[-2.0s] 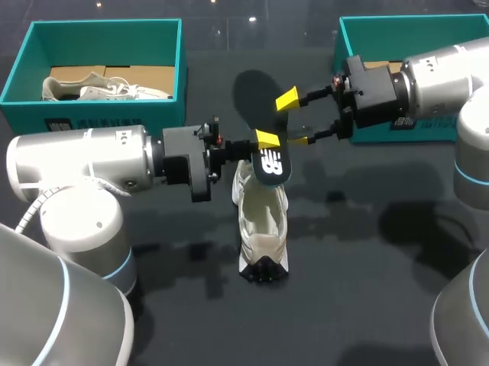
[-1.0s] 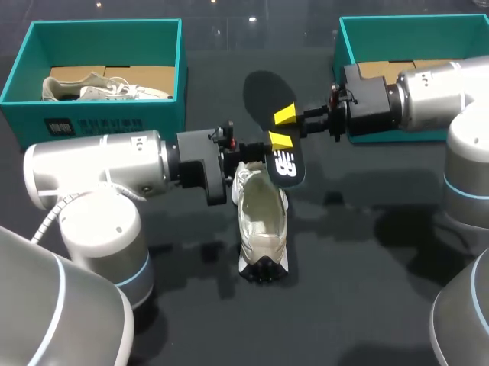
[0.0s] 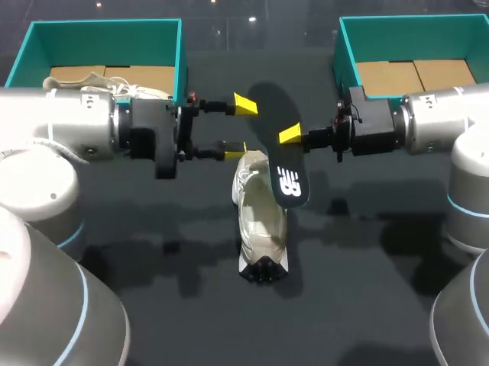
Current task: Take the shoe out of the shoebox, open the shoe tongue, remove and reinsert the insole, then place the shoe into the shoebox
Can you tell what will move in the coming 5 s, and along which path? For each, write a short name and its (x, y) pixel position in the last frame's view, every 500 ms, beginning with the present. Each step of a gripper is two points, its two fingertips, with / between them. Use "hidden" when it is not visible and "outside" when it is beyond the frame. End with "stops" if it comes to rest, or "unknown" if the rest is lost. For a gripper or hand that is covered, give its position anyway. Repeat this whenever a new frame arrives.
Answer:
black insole with white logo: (280, 143) (278, 151) (276, 159) stops
robot's left gripper: (254, 113)/(245, 146) (230, 92)/(217, 130) (242, 63)/(211, 97) (252, 51)/(214, 80) (285, 56)/(237, 75) (293, 65)/(241, 74) (295, 70)/(244, 74) (269, 71)/(217, 84) (251, 64)/(206, 93) (245, 60)/(209, 98) (230, 61)/(208, 105)
robot's right gripper: (279, 139)/(279, 141) (278, 142)/(278, 144) (275, 154)/(275, 156) stops

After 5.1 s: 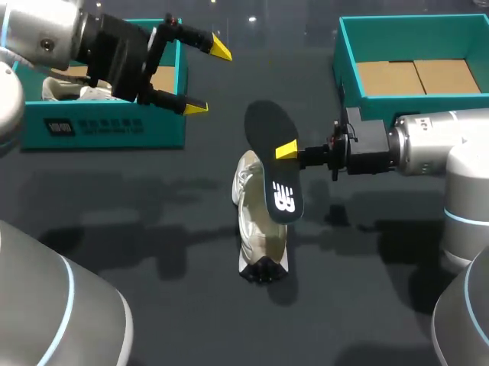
black insole with white logo: (276, 160) (276, 160) (273, 159) (267, 159) (261, 154) (261, 152) (261, 151) (262, 151) (261, 152) (254, 162) (247, 172)
robot's left gripper: (229, 61)/(209, 106) (212, 84)/(197, 121) (211, 107)/(203, 144) (224, 111)/(218, 148) (244, 121)/(240, 151) (259, 128)/(257, 143) (262, 128)/(260, 139) (264, 134)/(264, 136) (261, 133)/(261, 135) (246, 145)/(246, 147) (241, 151)/(241, 153)
robot's right gripper: (275, 154)/(275, 156) (275, 154)/(275, 156) (273, 153)/(273, 155) (268, 153)/(268, 155) (260, 147)/(260, 149) (260, 145)/(260, 147) (262, 143)/(262, 145) (262, 143)/(262, 145) (274, 142)/(274, 158) (287, 145)/(289, 167) (297, 158)/(304, 166)

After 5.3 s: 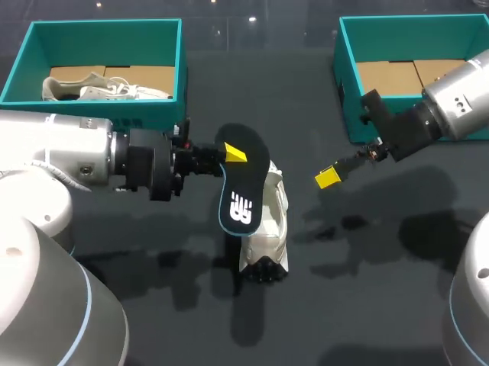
black insole with white logo: (243, 178) (237, 186) (233, 188) (237, 195) (244, 207) (250, 213) (256, 211) (261, 210) (262, 211) (264, 212) (268, 212)
robot's left gripper: (245, 161)/(245, 163) (245, 170)/(244, 173) (237, 178)/(236, 181) (251, 205)/(250, 208) (249, 204)/(249, 207) (256, 216)/(256, 219) (262, 216)/(262, 219) (269, 218)/(269, 220) (269, 217)/(269, 220) (271, 219)/(271, 222) (275, 221)/(275, 223)
robot's right gripper: (317, 183)/(321, 178) (318, 202)/(320, 182) (323, 230)/(324, 198) (337, 263)/(328, 226) (334, 262)/(325, 225) (326, 270)/(318, 232) (312, 252)/(308, 216) (305, 251)/(303, 215) (296, 246)/(294, 210) (293, 246)/(292, 212) (292, 248)/(290, 213)

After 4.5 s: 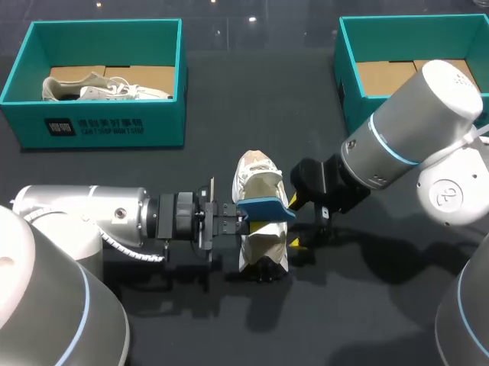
robot's left gripper: (271, 219)/(271, 222) (276, 221)/(276, 223) (275, 217)/(275, 220) (270, 220)/(270, 223) (266, 217)/(266, 220) (264, 218)/(264, 221) (264, 217)/(264, 219) (267, 209)/(267, 225) (271, 217)/(271, 223) (267, 218)/(267, 221) (268, 211)/(268, 217)

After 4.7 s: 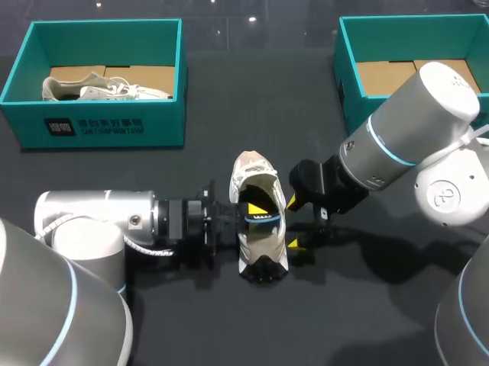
robot's left gripper: (267, 215)/(267, 218) (269, 204)/(269, 223) (271, 218)/(271, 221) (268, 213)/(268, 216) (273, 206)/(273, 223) (273, 219)/(273, 222) (272, 215)/(272, 218) (271, 207)/(271, 222) (268, 218)/(268, 220) (266, 206)/(264, 223) (252, 214)/(248, 232)
robot's right gripper: (292, 248)/(290, 213) (292, 248)/(290, 213) (292, 248)/(290, 213) (292, 248)/(290, 213) (292, 248)/(290, 213) (292, 248)/(290, 213) (292, 248)/(290, 213) (292, 248)/(290, 213) (292, 248)/(290, 213) (292, 248)/(290, 213) (307, 244)/(305, 210)

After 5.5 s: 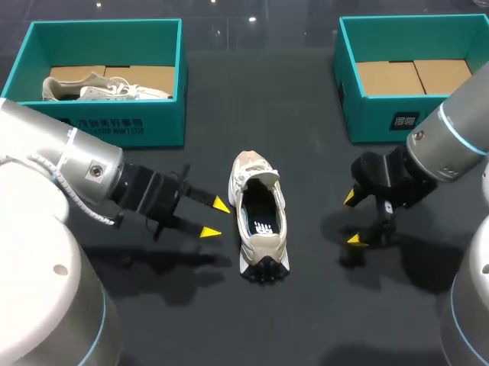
robot's left gripper: (227, 215)/(221, 232) (175, 208)/(168, 217) (143, 192)/(143, 192) (151, 192)/(151, 192) (187, 189)/(187, 189) (224, 202)/(224, 202) (251, 207)/(251, 207) (265, 225)/(265, 225) (267, 245)/(267, 245) (270, 237)/(270, 237) (272, 231)/(272, 231)
robot's right gripper: (351, 243)/(348, 208) (364, 239)/(360, 203) (367, 236)/(363, 201) (390, 233)/(387, 198) stops

